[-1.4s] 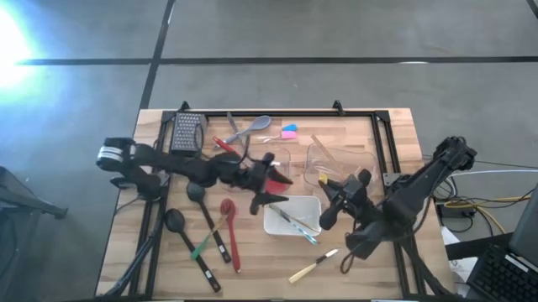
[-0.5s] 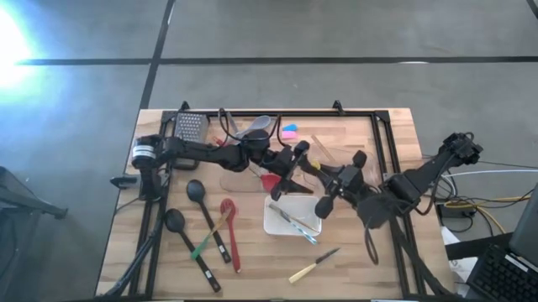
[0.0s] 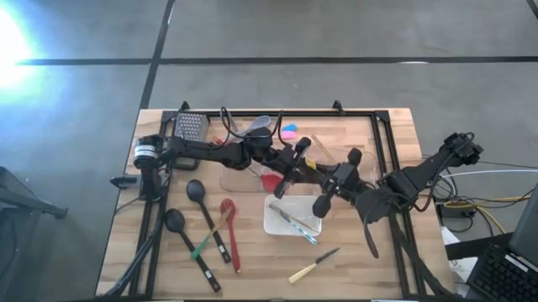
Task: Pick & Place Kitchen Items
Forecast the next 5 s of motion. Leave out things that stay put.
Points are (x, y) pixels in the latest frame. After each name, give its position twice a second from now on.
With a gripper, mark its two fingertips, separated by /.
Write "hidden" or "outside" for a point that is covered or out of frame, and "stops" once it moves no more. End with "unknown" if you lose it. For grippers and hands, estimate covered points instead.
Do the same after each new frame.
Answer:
yellow silicone brush: (309, 170) (309, 159) (309, 148) (312, 142) (323, 158) (324, 163) (315, 161) (316, 167) (319, 171) stops
clear plastic container: (340, 169) (340, 169) (340, 169) (340, 169) (340, 169) (337, 168) (327, 165) stops
gray spatula with wooden handle: (339, 167) (339, 167) (339, 167) (339, 167) (339, 167) (336, 166) (326, 162) stops
robot's left gripper: (320, 182)/(320, 183) (314, 179)/(314, 179) (304, 144)/(304, 144) (309, 145)/(309, 145) (324, 161)/(324, 161) (323, 159)/(323, 159) (308, 165)/(308, 165) (316, 162)/(314, 164) (316, 159)/(312, 167) (310, 143)/(307, 153) (277, 136)/(276, 147)
robot's right gripper: (308, 164)/(309, 163) (317, 162)/(321, 156) (345, 152)/(349, 145) (358, 135)/(362, 131) (358, 135)/(362, 131) (355, 139)/(359, 135) (355, 139)/(358, 135) (355, 140)/(358, 135) (354, 141)/(357, 137) (349, 147)/(352, 144) (348, 148)/(350, 145)

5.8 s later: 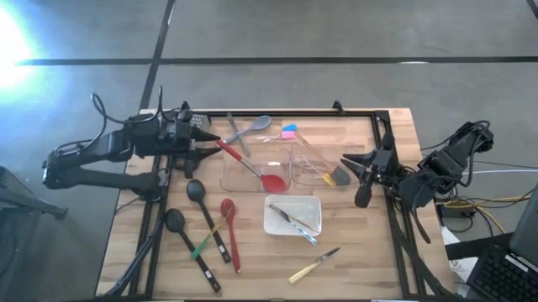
robot's left gripper: (221, 138)/(222, 147) (213, 134)/(217, 143) (209, 131)/(213, 138) (211, 110)/(214, 114) (208, 132)/(210, 136) (206, 172)/(208, 176) (198, 204)/(201, 208) (201, 222)/(205, 229) (205, 226)/(210, 236) (208, 231)/(213, 241) (204, 233)/(204, 234)
robot's right gripper: (341, 160)/(342, 157) (333, 167)/(335, 163) (326, 173)/(328, 170) (326, 175)/(327, 172) (325, 180)/(326, 177) stops

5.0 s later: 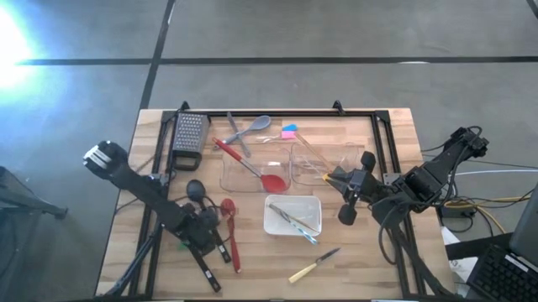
green-handled knife: (205, 231) (219, 211) (233, 192) (250, 177) (268, 175) (283, 177) (288, 177) (297, 174) (301, 193) (305, 212) (307, 226)
robot's left gripper: (204, 233)/(204, 234) (218, 200)/(219, 201) (240, 182)/(240, 183) (257, 177)/(256, 179) (279, 182)/(278, 183) (291, 182)/(291, 184) (294, 182)/(293, 184) (292, 166)/(285, 175) (258, 130)/(257, 142) (252, 130)/(251, 142) (251, 136)/(250, 147)
robot's right gripper: (326, 180)/(327, 176) (326, 180)/(327, 176) (311, 174)/(313, 171) (299, 180)/(301, 177) (286, 186)/(290, 177) (284, 188)/(289, 176) (282, 182)/(283, 180) (290, 178)/(291, 176) (296, 187)/(297, 185) (304, 220)/(304, 218) (314, 240)/(315, 239)

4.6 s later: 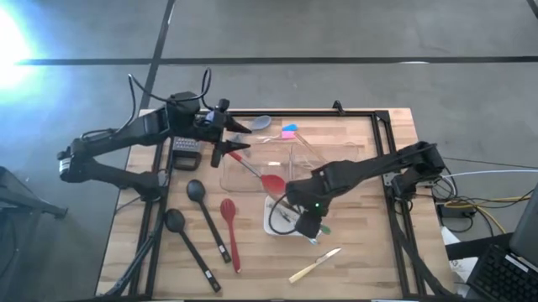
green-handled knife: (306, 216) (307, 229) (300, 226) (293, 225) stops
robot's left gripper: (251, 132)/(250, 144) (251, 136)/(250, 148) (250, 136)/(249, 148) (246, 140)/(244, 151) (228, 149)/(228, 159) (206, 187)/(204, 197) (198, 214)/(192, 224) (207, 239)/(199, 248) (214, 269)/(205, 277) (221, 280)/(213, 288) (221, 271)/(213, 279)
robot's right gripper: (308, 224)/(309, 223) (314, 242)/(315, 241) (309, 237)/(310, 236) (306, 236)/(310, 233) (301, 209)/(303, 207) (303, 179)/(305, 176) (302, 178)/(303, 176) (299, 177)/(301, 174) (298, 176)/(299, 173) stops

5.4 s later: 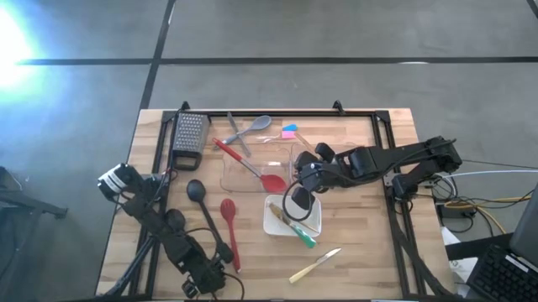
black slotted spoon: (191, 247) (190, 245) (191, 240) (203, 195) (220, 163) (226, 151) (235, 150) (246, 150) (253, 153) (257, 158) (262, 161)
robot's left gripper: (219, 274)/(216, 278) (215, 278)/(211, 281) (216, 261)/(213, 266) (206, 215)/(205, 222) (214, 172)/(213, 179) (215, 138)/(214, 145) (224, 132)/(223, 137) (237, 128)/(236, 132) (248, 126)/(248, 130) (248, 132)/(247, 136) (261, 134)/(260, 138)
robot's right gripper: (295, 175)/(296, 173) (295, 175)/(296, 173) (294, 175)/(296, 173) (294, 175)/(295, 173) (293, 168)/(294, 165) (291, 154)/(292, 151) (291, 146)/(293, 143) (291, 147)/(292, 144) stops

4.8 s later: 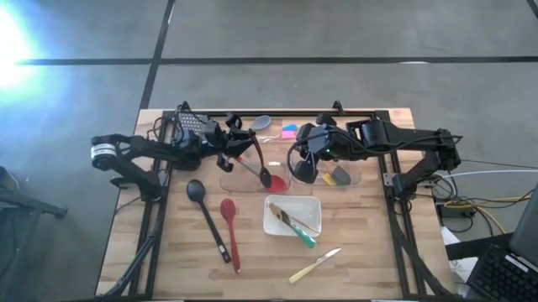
black slotted spoon: (260, 160) (266, 161) (259, 163) (254, 164) (250, 165) (245, 161) (247, 161) stops
robot's left gripper: (255, 134)/(254, 138) (262, 136)/(261, 141) (254, 137)/(253, 142) (243, 149)/(242, 154) (241, 155)/(241, 158) (228, 153)/(229, 156) (216, 142)/(217, 146) (205, 112)/(207, 116) (208, 124)/(209, 126) (209, 135)/(210, 137) (222, 141)/(223, 144)
robot's right gripper: (294, 148)/(295, 145) (298, 150)/(299, 148) (299, 155)/(300, 152) (298, 154)/(299, 152) (298, 154)/(299, 152) (298, 154)/(299, 152) (298, 154)/(299, 152) (297, 154)/(298, 152) (306, 141)/(307, 139) (309, 143)/(310, 140) (298, 121)/(299, 119)

